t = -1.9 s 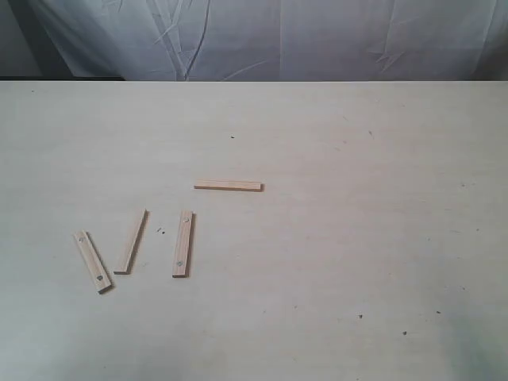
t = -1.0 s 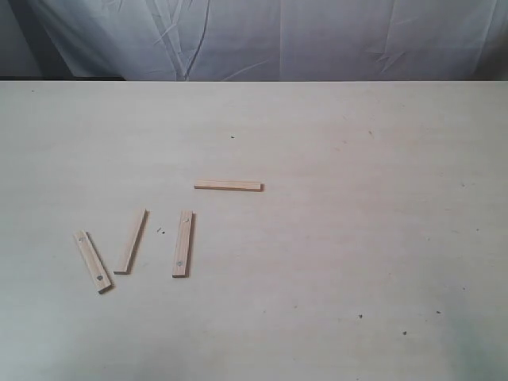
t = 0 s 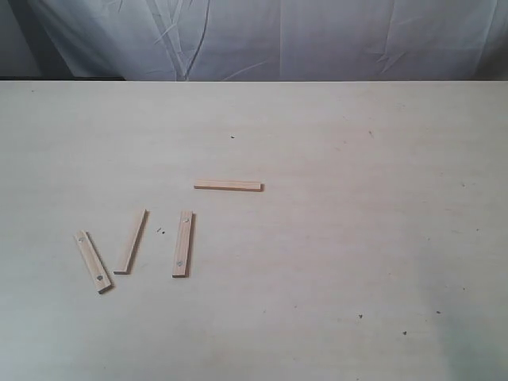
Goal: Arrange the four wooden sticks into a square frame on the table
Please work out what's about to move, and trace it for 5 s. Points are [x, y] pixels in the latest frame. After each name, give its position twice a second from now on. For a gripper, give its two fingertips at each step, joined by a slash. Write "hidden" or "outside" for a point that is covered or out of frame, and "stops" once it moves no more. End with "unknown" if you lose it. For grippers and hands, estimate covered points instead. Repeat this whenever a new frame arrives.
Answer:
plain wooden stick: [131, 241] [131, 241] [131, 241] [131, 241] [131, 241] [131, 241] [131, 241] [130, 241] [183, 233] [212, 223] [196, 214]
wooden stick with two dots: [183, 244] [183, 244] [183, 244] [183, 244] [183, 244] [183, 244] [183, 244] [183, 244] [183, 244] [178, 242] [168, 240]
robot's left gripper: outside outside outside outside [106, 224]/[106, 224] [131, 225]/[153, 230] [123, 234]/[146, 237] [127, 244]/[142, 247] [186, 203]/[201, 204] [214, 227]/[228, 230] [178, 215]/[192, 218]

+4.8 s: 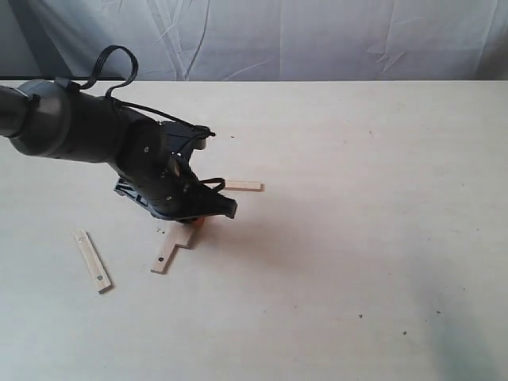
plain wooden stick: [194, 216] [198, 211] [202, 206] [203, 204] [202, 203] stops
wooden stick with two dots: [171, 240] [164, 239] [157, 237] [155, 236] [155, 236] [155, 236] [155, 236] [153, 235] [170, 221] [231, 197] [252, 206]
robot's left gripper: [191, 219]/[205, 222] [203, 203]/[218, 205] [200, 208]/[214, 210] [201, 206]/[215, 209] [200, 205]/[216, 207] [145, 211]/[163, 213] [141, 219]/[177, 221] [141, 232]/[176, 235] [151, 231]/[166, 232] [239, 194]/[254, 192] [250, 205]/[265, 203]

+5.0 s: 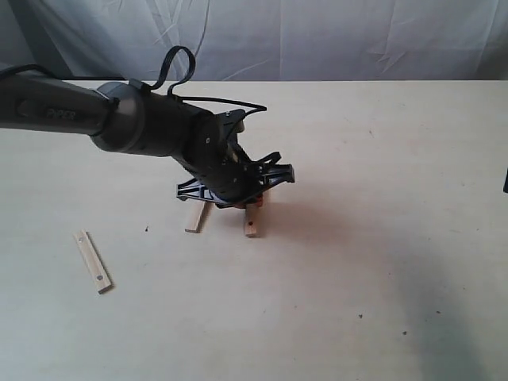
wooden stick with two dots: [93, 262] [93, 262] [93, 262] [93, 262] [93, 262] [93, 262] [93, 262] [93, 262] [105, 253] [140, 238] [187, 223]
robot's left gripper: [250, 205]/[265, 203] [234, 208]/[262, 207] [148, 145]/[154, 147] [57, 103]/[58, 103] outside outside outside outside outside outside outside
robot's right gripper: outside outside [505, 201]/[505, 201] [443, 188]/[443, 188] [269, 199]/[269, 199] [115, 242]/[115, 242] [66, 252]/[87, 239] [64, 258]/[97, 237] [83, 268]/[98, 257] [166, 195]/[177, 184] [215, 225]/[221, 211]

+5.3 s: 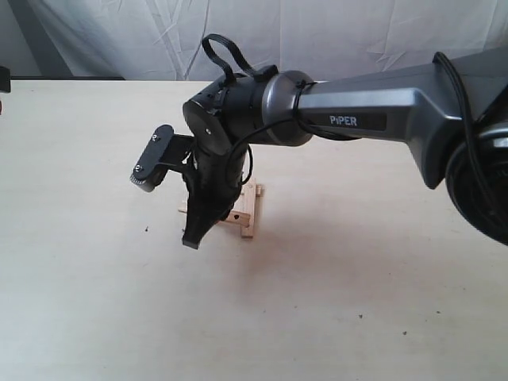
robot's left gripper: outside outside outside [6, 116]/[7, 116] [77, 132]/[77, 132] [39, 145]/[40, 145] outside outside stops
robot's right gripper: [210, 220]/[216, 206] [219, 226]/[224, 212] [217, 229]/[224, 208] [246, 193]/[246, 193] [347, 186]/[347, 186] [506, 131]/[506, 131] outside outside outside outside outside

